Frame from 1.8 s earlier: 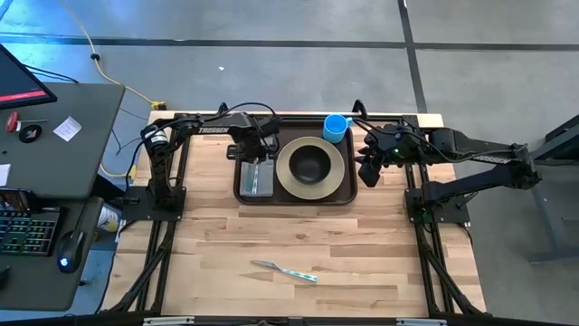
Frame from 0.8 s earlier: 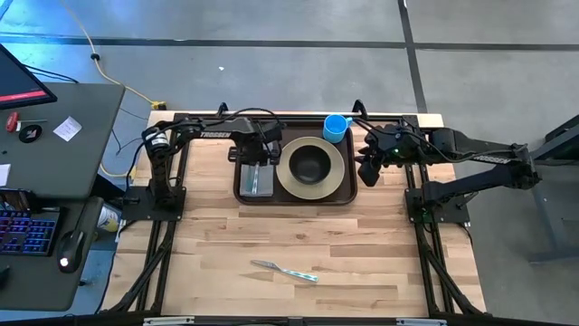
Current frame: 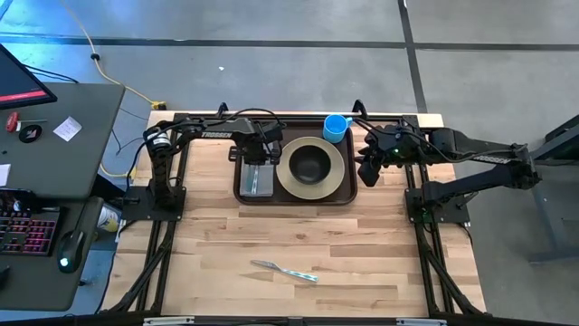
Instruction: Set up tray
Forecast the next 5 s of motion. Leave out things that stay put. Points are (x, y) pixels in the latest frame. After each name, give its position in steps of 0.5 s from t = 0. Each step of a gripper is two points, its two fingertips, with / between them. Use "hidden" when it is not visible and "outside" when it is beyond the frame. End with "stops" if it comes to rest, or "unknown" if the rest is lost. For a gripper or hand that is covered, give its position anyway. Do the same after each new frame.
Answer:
robot's left gripper: (256, 163)/(259, 164) (255, 164)/(259, 164) (255, 162)/(257, 162) (255, 162)/(257, 162) (255, 163)/(258, 163) (254, 164)/(259, 163) (255, 162)/(261, 163) (253, 152)/(258, 153) (256, 154)/(261, 157) (251, 154)/(255, 158) (229, 169)/(231, 173)
robot's right gripper: (354, 159)/(358, 154) (354, 159)/(358, 154) (355, 160)/(359, 155) (355, 161)/(359, 155) (355, 161)/(359, 155) (355, 161)/(359, 155) (355, 160)/(359, 155) (354, 166)/(357, 161) (352, 184)/(354, 178) (332, 198)/(333, 192) (288, 211)/(290, 204)

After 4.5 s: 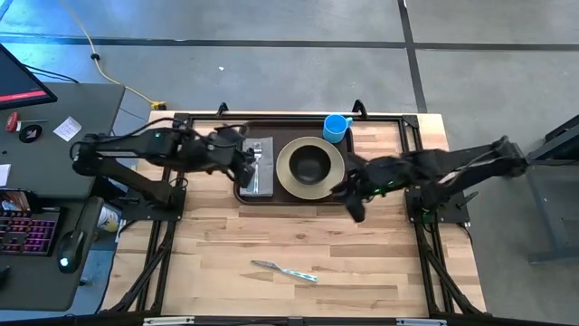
table knife with blue patterned handle: (285, 271) (285, 271) (285, 271) (285, 271) (285, 271) (285, 271) (285, 270) (272, 253) (255, 210) (260, 174) (268, 162)
robot's left gripper: (251, 154)/(255, 158) (229, 169)/(231, 173) (219, 179)/(219, 184) (216, 189)/(216, 195) stops
robot's right gripper: (332, 198)/(333, 192) (288, 211)/(290, 204) (285, 250)/(288, 243) (292, 281)/(295, 274) (287, 275)/(290, 264) (287, 279)/(289, 268) (289, 275)/(291, 271) (283, 263)/(283, 262) (252, 213)/(253, 213) (259, 170)/(260, 170) (266, 164)/(266, 164)

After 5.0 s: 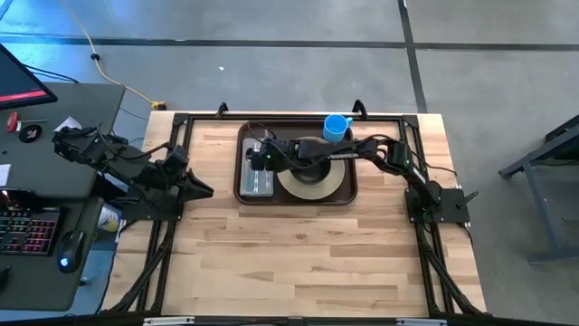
robot's left gripper: (214, 190)/(213, 195) (214, 190)/(213, 195) (214, 190)/(213, 195) (214, 190)/(213, 195) (214, 190)/(213, 195) (214, 191)/(213, 195) (214, 167)/(214, 172) (250, 158)/(252, 162) (263, 151)/(268, 152) (262, 159)/(264, 160) (261, 159)/(267, 160)
robot's right gripper: (266, 164)/(266, 164) (264, 161)/(264, 161) (263, 163)/(263, 163) (262, 163)/(264, 164) (260, 163)/(265, 164) (252, 162)/(255, 162) (266, 150)/(269, 148) (316, 137)/(317, 136) (344, 159)/(345, 158) stops

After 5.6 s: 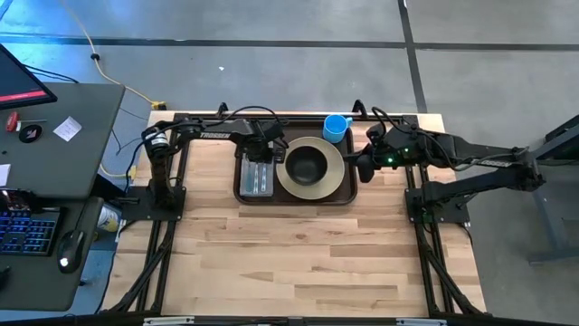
robot's left gripper: (263, 160)/(269, 161) (264, 161)/(267, 161) (262, 164)/(265, 164) (262, 164)/(266, 164) (264, 164)/(267, 164) (264, 165)/(267, 165) (263, 165)/(266, 165) (261, 165)/(270, 165) (261, 160)/(272, 161) (257, 138)/(267, 144) (276, 123)/(283, 129)
robot's right gripper: (343, 158)/(343, 158) (343, 159)/(343, 159) (343, 159)/(343, 159) (343, 160)/(343, 160) (343, 160)/(343, 160) (343, 161)/(343, 160) (343, 161)/(343, 161) (343, 161)/(343, 161) (343, 161)/(343, 161) (345, 164)/(345, 164) (367, 146)/(367, 146)

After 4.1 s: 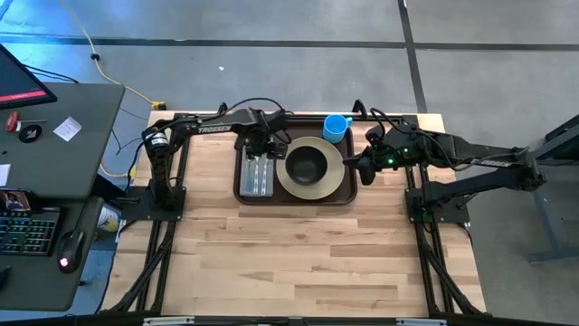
robot's left gripper: (261, 156)/(271, 158) (260, 134)/(270, 140) (284, 126)/(288, 132) (272, 159)/(273, 160) (244, 167)/(244, 167) (236, 179)/(236, 179) (234, 185)/(234, 185) (235, 188)/(236, 191) stops
robot's right gripper: (343, 162)/(343, 162) (346, 164)/(346, 164) (374, 147)/(374, 147) (380, 161)/(380, 161) (375, 166)/(375, 166) (365, 171)/(365, 171) (366, 174)/(366, 174) (364, 174)/(364, 174) (363, 178)/(363, 178) stops

